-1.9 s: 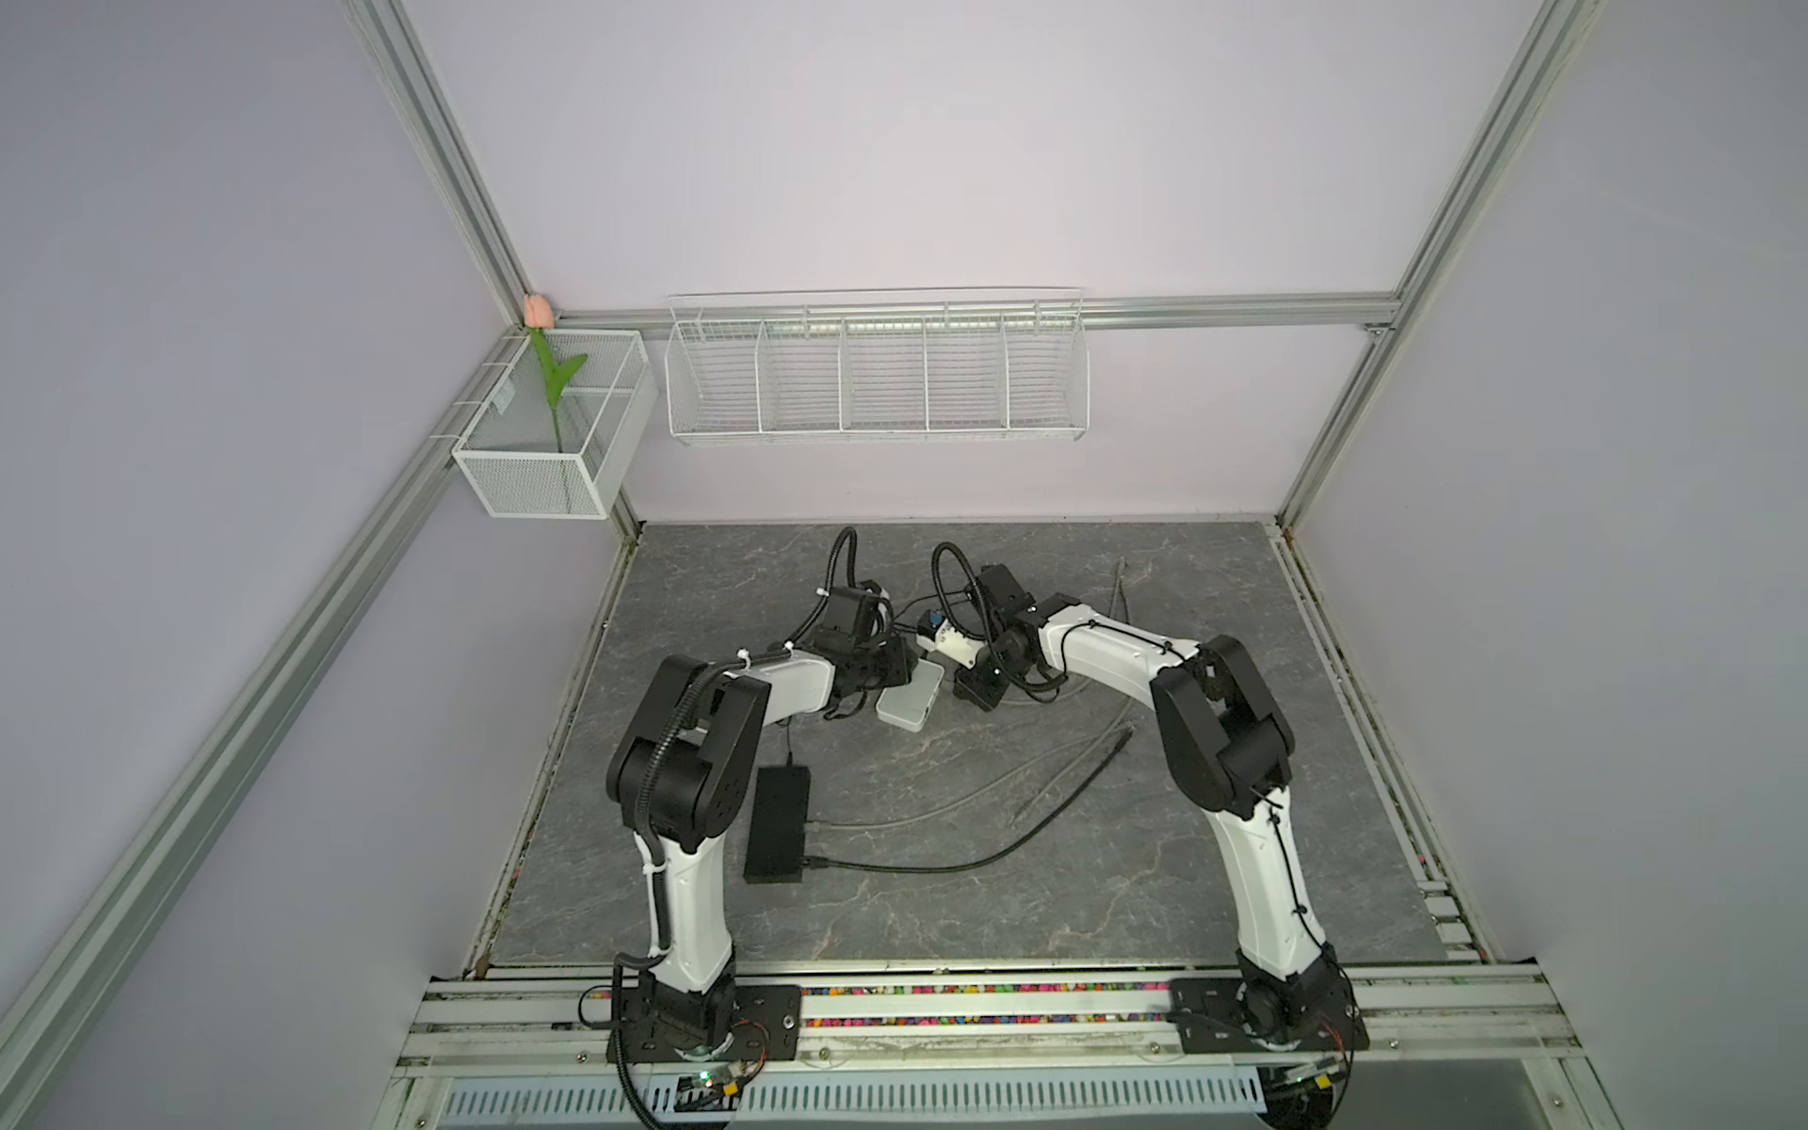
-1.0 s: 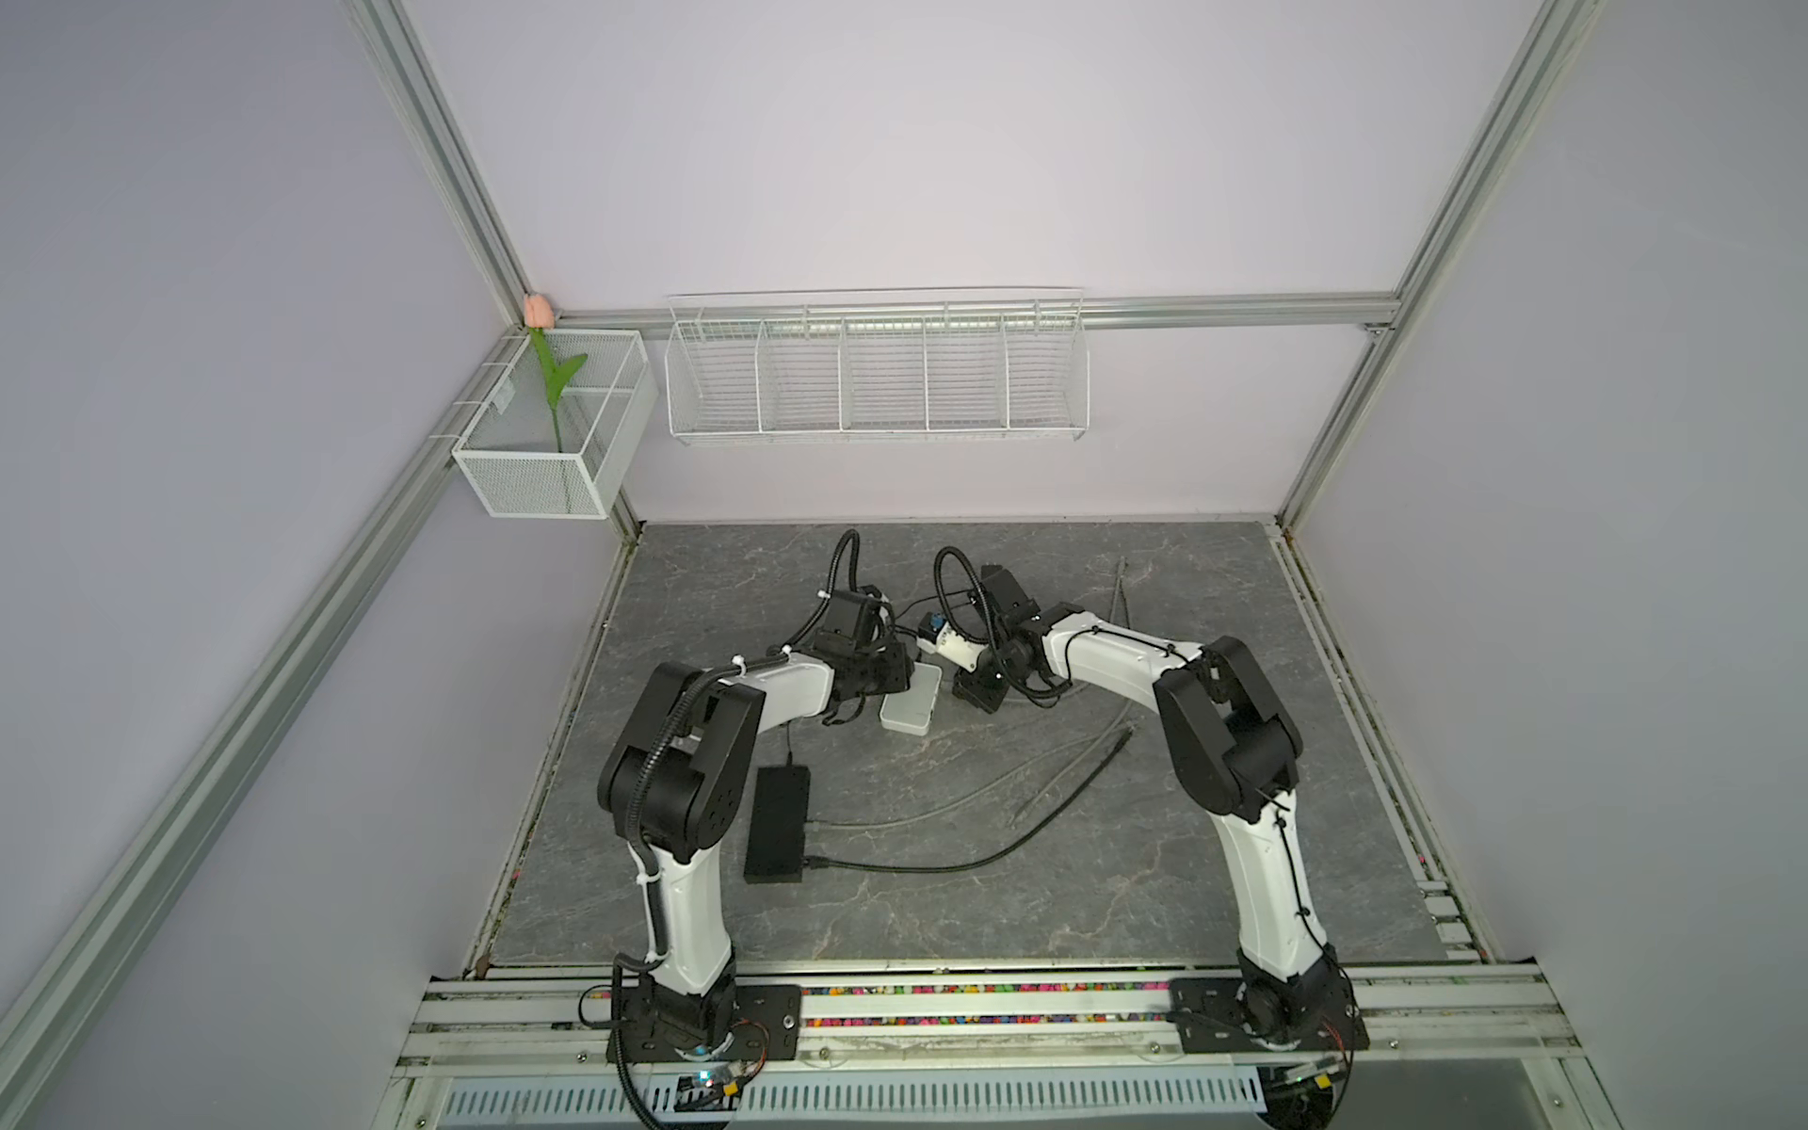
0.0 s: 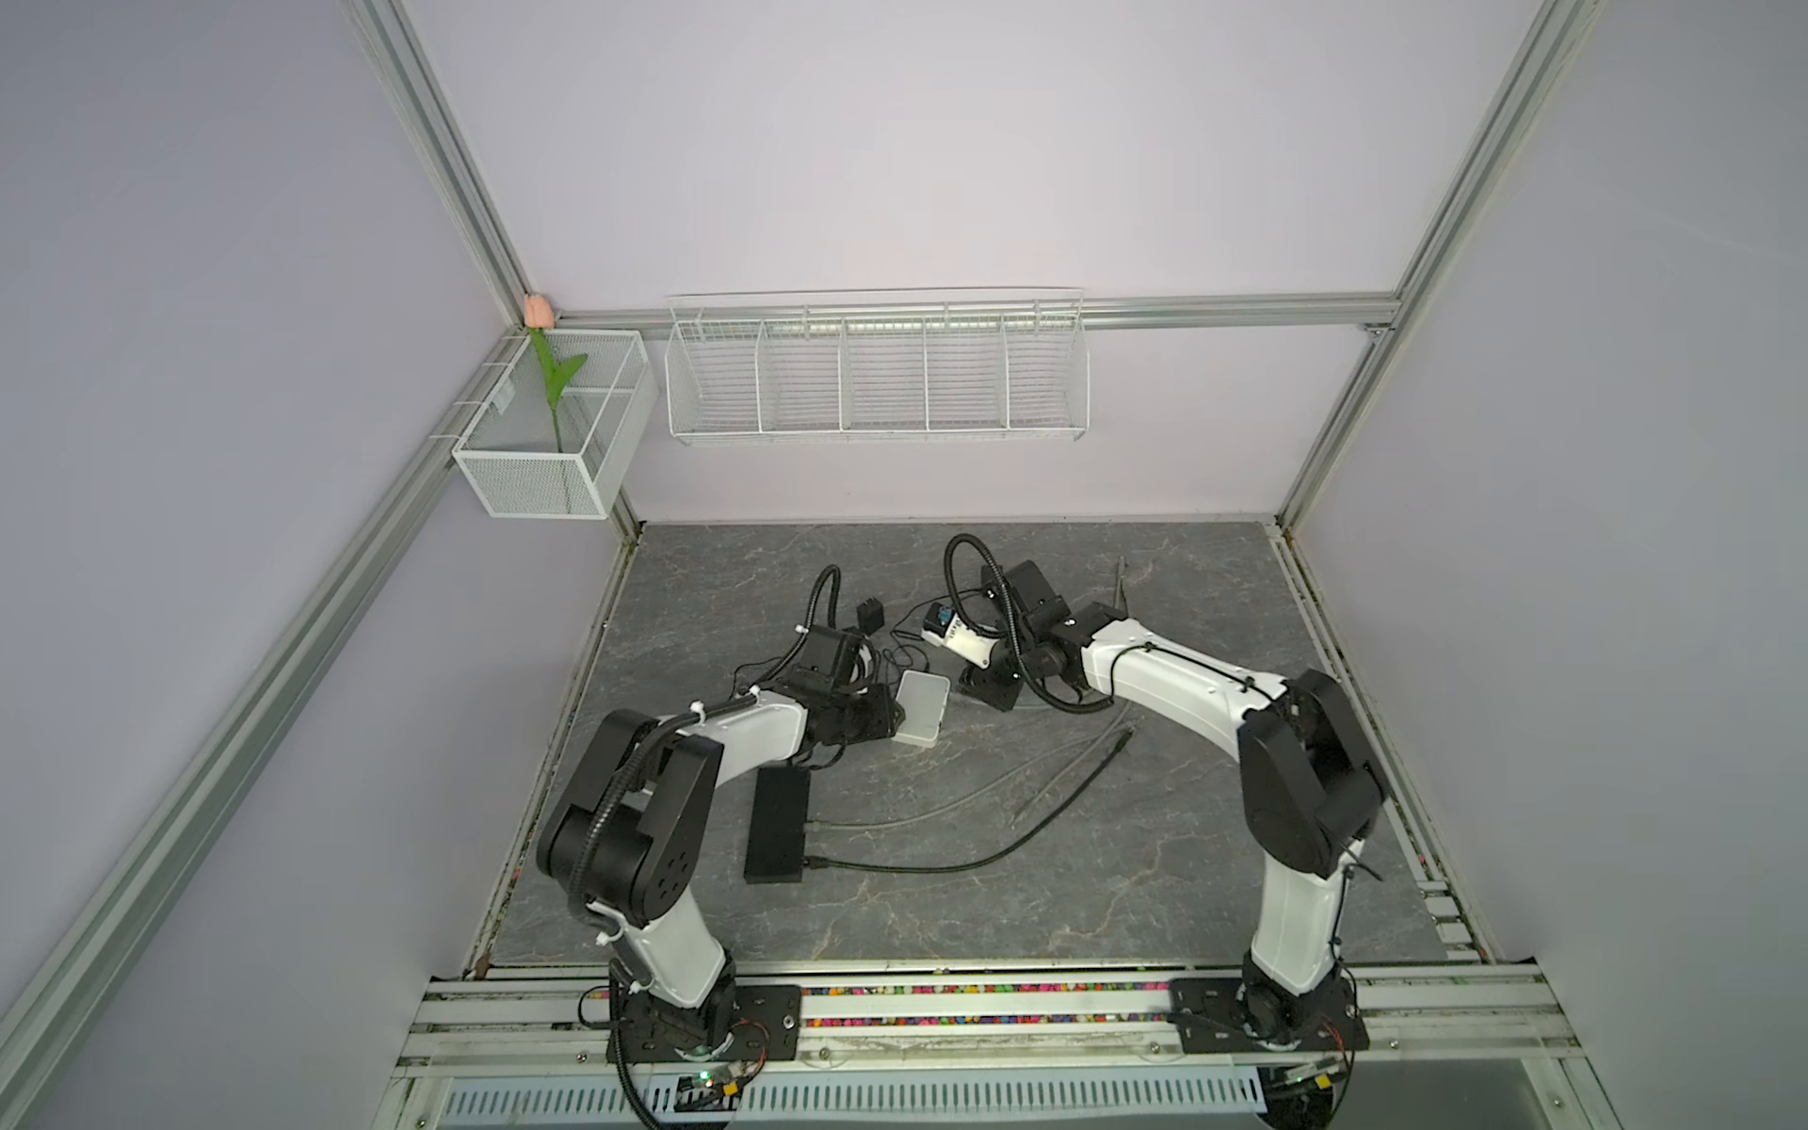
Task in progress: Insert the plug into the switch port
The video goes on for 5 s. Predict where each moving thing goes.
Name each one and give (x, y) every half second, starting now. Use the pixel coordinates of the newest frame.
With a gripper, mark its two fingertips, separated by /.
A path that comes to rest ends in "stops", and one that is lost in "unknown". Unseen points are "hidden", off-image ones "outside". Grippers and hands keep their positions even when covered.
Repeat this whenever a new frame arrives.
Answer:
grey ethernet cable: (1113, 709) (1113, 709) (1113, 709) (1113, 709) (1124, 724) (1151, 760) (1129, 772) (1118, 776) stops
left gripper: (898, 732)/(901, 712) (921, 753)/(925, 733) (920, 789)/(925, 769) (919, 793)/(925, 774) (919, 789)/(925, 772) (915, 786)/(921, 766) (932, 762)/(935, 747) (951, 746)/(954, 736) (964, 741)/(964, 732) stops
right gripper: (958, 692)/(963, 681) (990, 757)/(998, 745) (1010, 814)/(1018, 799) (1012, 820)/(1019, 809) (1013, 815)/(1016, 809) (1012, 811)/(1014, 805) (1011, 764)/(1014, 759) (1002, 754)/(1005, 749) stops

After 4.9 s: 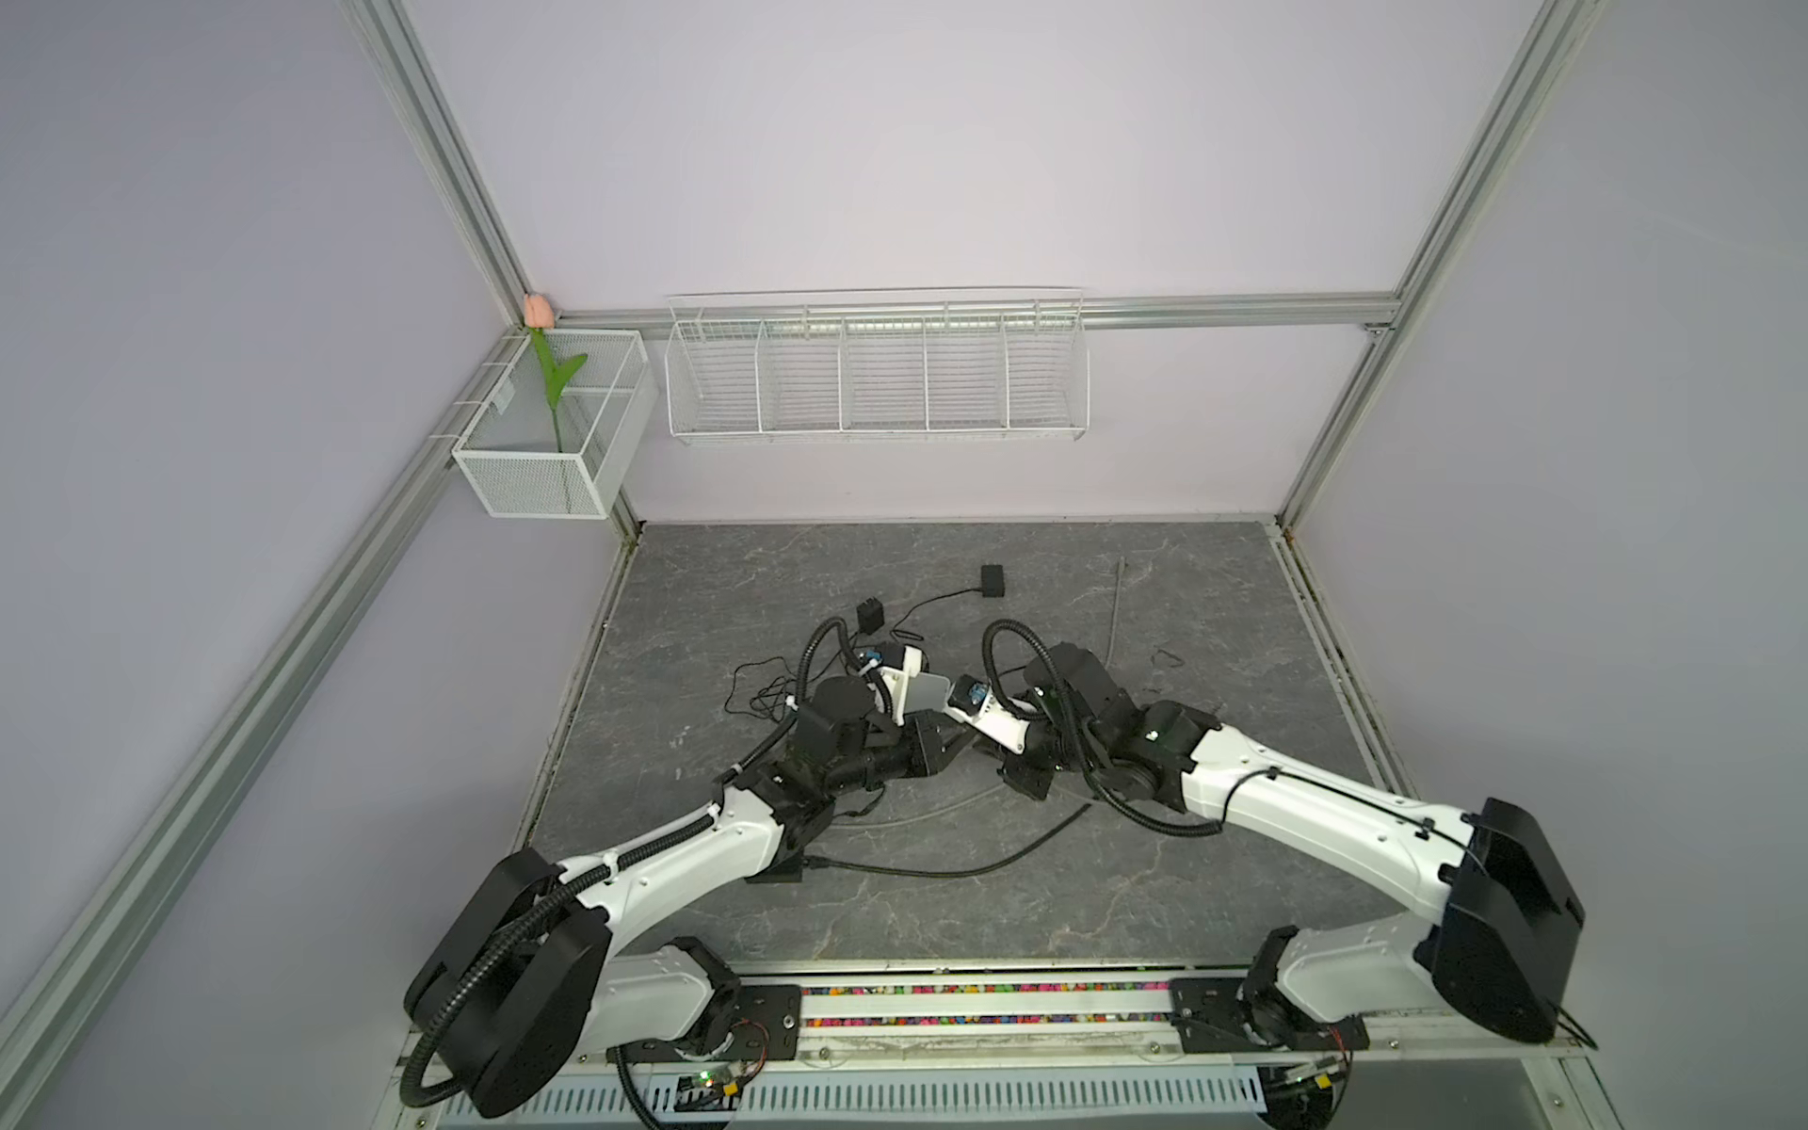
left gripper: (972, 737)/(972, 732) (977, 737)/(977, 732) (979, 747)/(979, 740) (980, 757)/(980, 749) (980, 757)/(980, 749) (980, 757)/(980, 749) (964, 752)/(960, 740) (947, 747)/(939, 731) (903, 739)/(903, 720) (881, 721)/(884, 698) (896, 703)/(902, 681)

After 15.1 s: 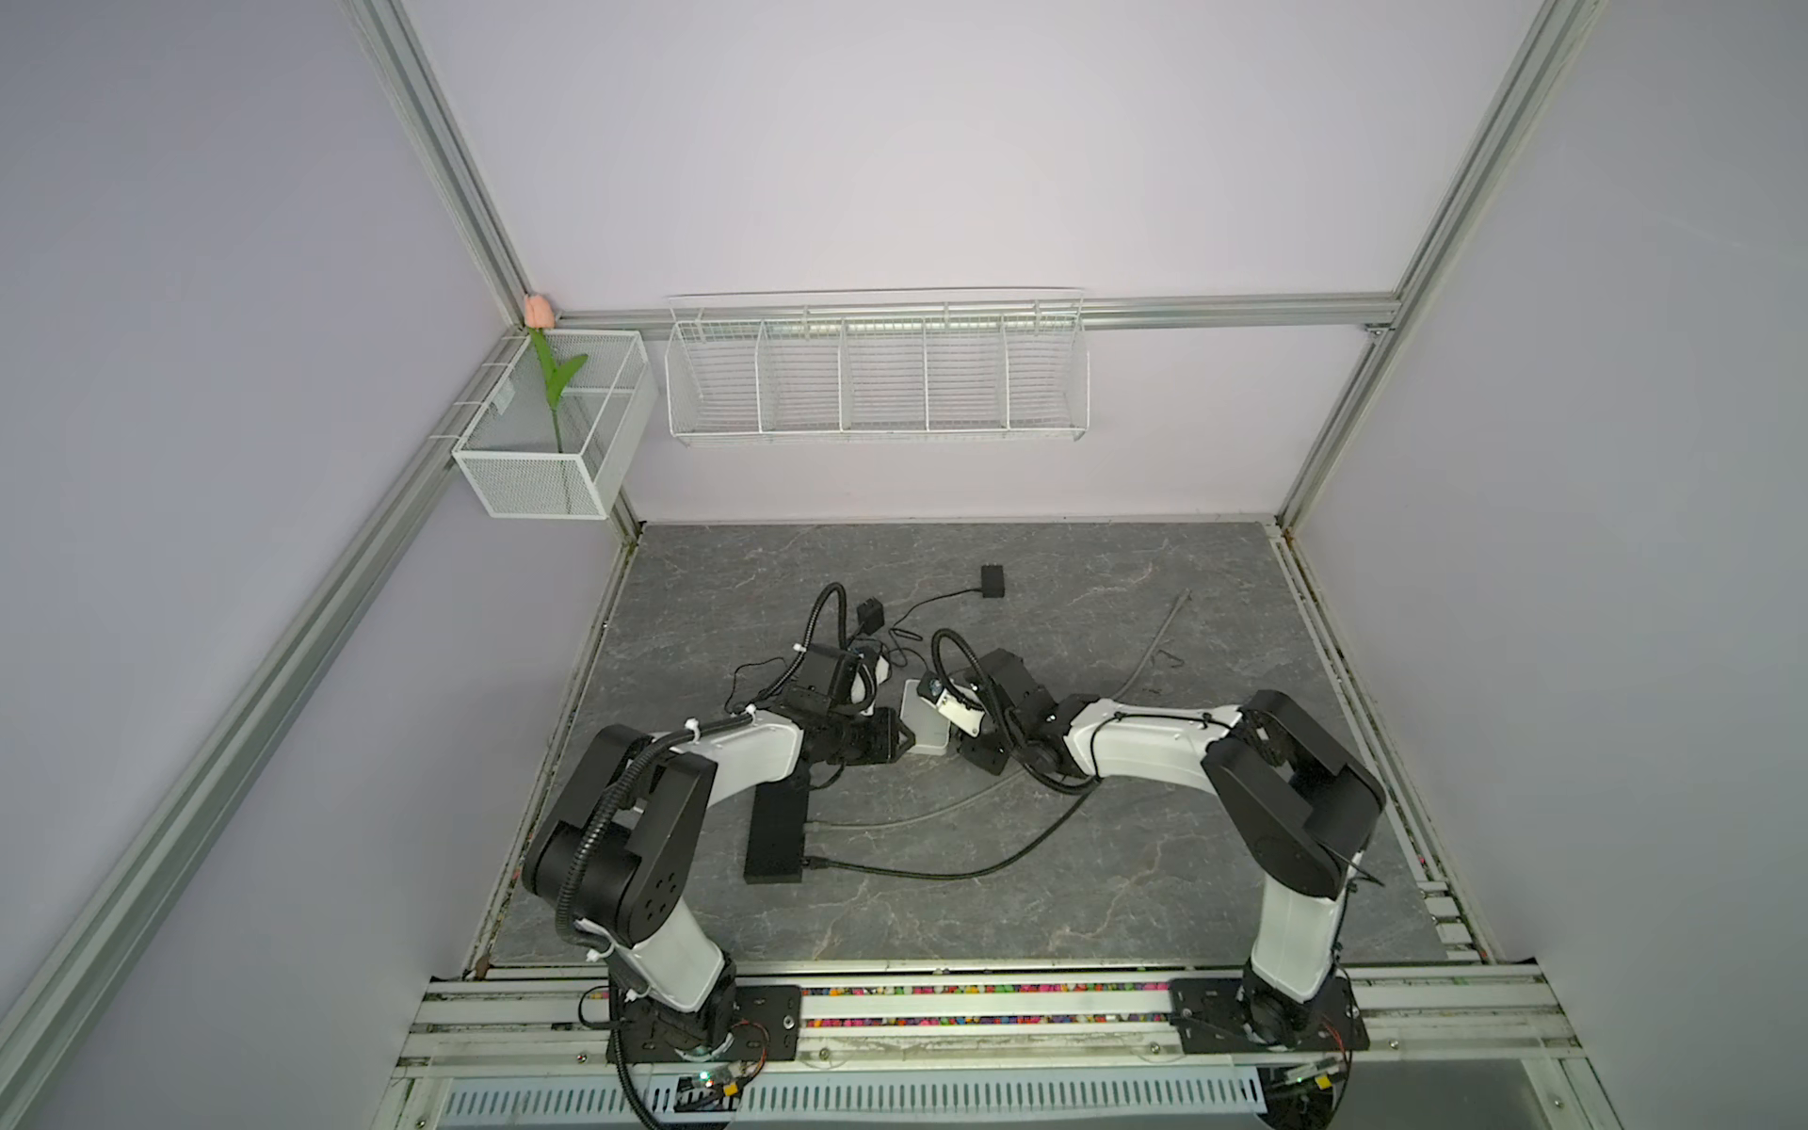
grey ethernet cable: (1099, 771) (1113, 757) (1113, 757) (1113, 757) (1113, 759) (1112, 760) (1108, 758) (1092, 725) stops
left gripper: (907, 749)/(910, 729) (904, 740)/(907, 723) (901, 749)/(904, 732) (912, 751)/(915, 734) (915, 751)/(918, 734) (914, 752)/(917, 735) (908, 754)/(911, 737) (903, 753)/(905, 735) (894, 751)/(898, 730) (884, 749)/(890, 726) (867, 734)/(873, 706)
right gripper: (958, 751)/(963, 740) (980, 734)/(989, 720) (1085, 763)/(1093, 743) (1164, 746)/(1178, 726) (1162, 727)/(1178, 714) (1157, 724)/(1168, 716) (1139, 700)/(1148, 694) (1109, 645)/(1118, 644) (1100, 623)/(1110, 623) (1102, 627)/(1116, 627) (1113, 616)/(1127, 602)

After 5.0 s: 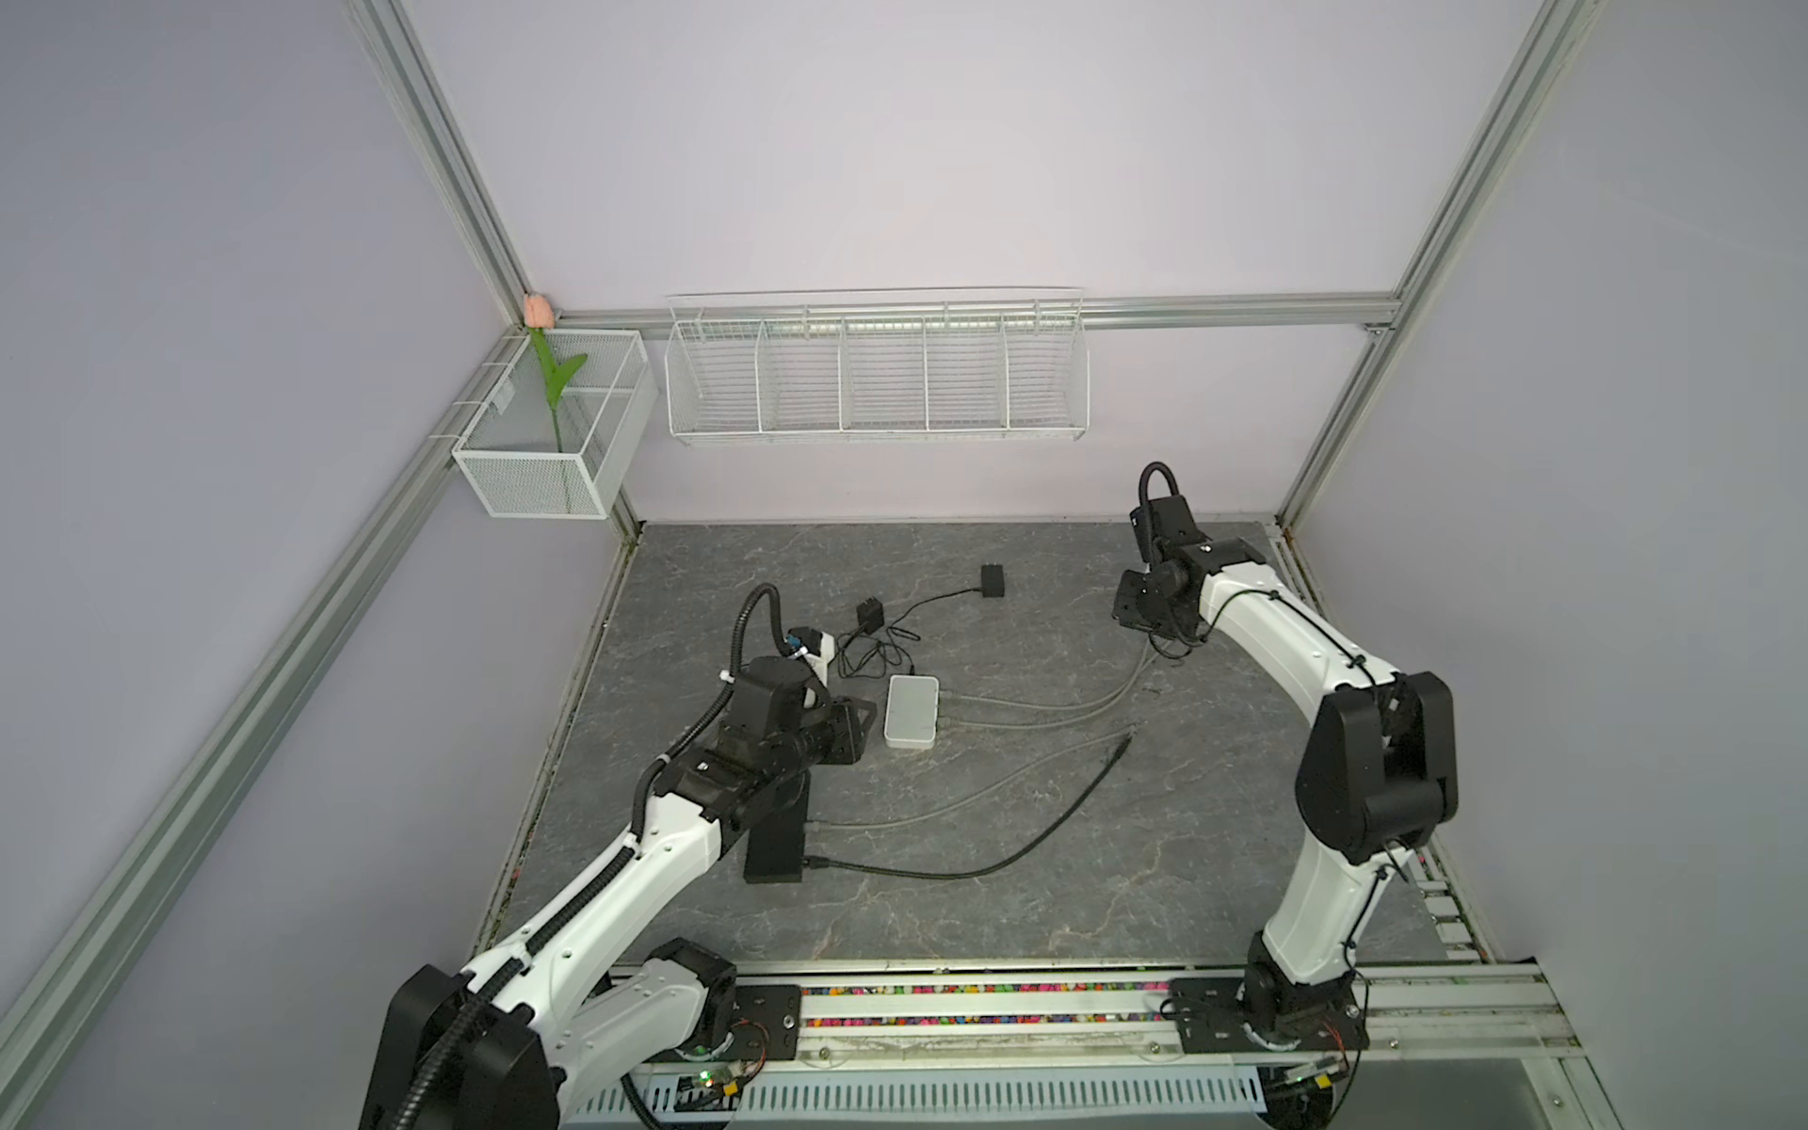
left gripper: (867, 734)/(873, 706) (845, 729)/(850, 695) (821, 717)/(824, 681) (810, 706)/(812, 669) (791, 713)/(784, 681) (769, 725)/(750, 698) (745, 737)/(715, 716) (711, 750)/(675, 735) (692, 761)/(654, 751) stops
right gripper: (1113, 616)/(1127, 602) (1138, 605)/(1150, 576) (1176, 621)/(1185, 583) (1199, 649)/(1210, 603) (1203, 675)/(1211, 627) (1202, 700)/(1207, 652) (1201, 724)/(1204, 676) (1201, 741)/(1208, 693) (1196, 773)/(1200, 727) (1198, 792)/(1205, 746) (1200, 789)/(1210, 744)

